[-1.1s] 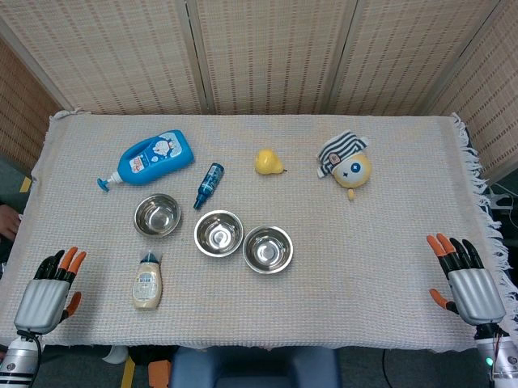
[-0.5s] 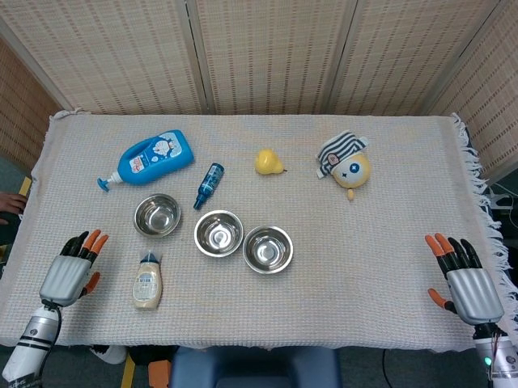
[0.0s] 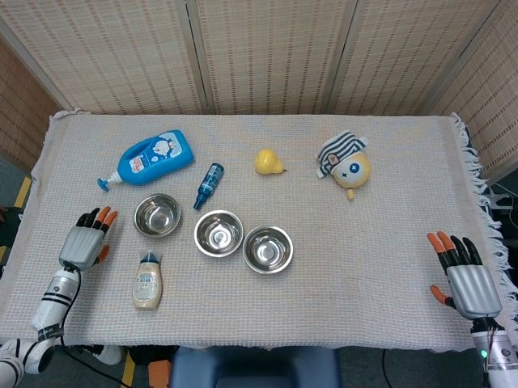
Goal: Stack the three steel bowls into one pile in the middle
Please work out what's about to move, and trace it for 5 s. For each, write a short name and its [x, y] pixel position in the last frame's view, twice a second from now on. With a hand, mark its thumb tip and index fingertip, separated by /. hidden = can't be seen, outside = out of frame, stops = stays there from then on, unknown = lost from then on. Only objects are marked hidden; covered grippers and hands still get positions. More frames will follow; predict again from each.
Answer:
steel bowl: [157, 215] [163, 216] [167, 216] [166, 215] [173, 215] [198, 223] [215, 235] stops
left robot hand: [108, 246]/[117, 212] [124, 237]/[133, 209] [141, 235]/[149, 212] [150, 236]/[155, 217] [162, 238]/[166, 222] [187, 247]/[192, 232] [203, 257]/[213, 235] [180, 257]/[193, 227] [142, 250]/[152, 217] [109, 239]/[114, 204] [93, 237]/[96, 200]
right robot hand: [431, 286]/[428, 234] [433, 286]/[429, 234] [433, 287]/[429, 234] [433, 287]/[430, 235] [432, 288]/[429, 236] [430, 290]/[428, 236] [426, 293]/[421, 240] [387, 291]/[374, 241] [337, 283]/[318, 244] [299, 275]/[281, 253] [281, 264]/[273, 251]

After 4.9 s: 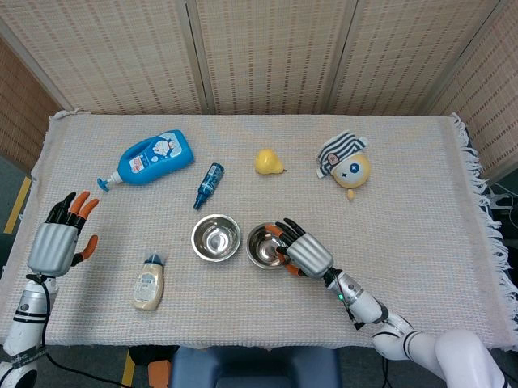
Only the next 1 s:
steel bowl: [270, 246] [241, 240] [219, 237]
left robot hand: [96, 236]/[98, 200] [84, 238]/[86, 203] [71, 238]/[72, 202]
right robot hand: [286, 265]/[278, 251] [262, 257]/[255, 248] [240, 248]/[216, 225]

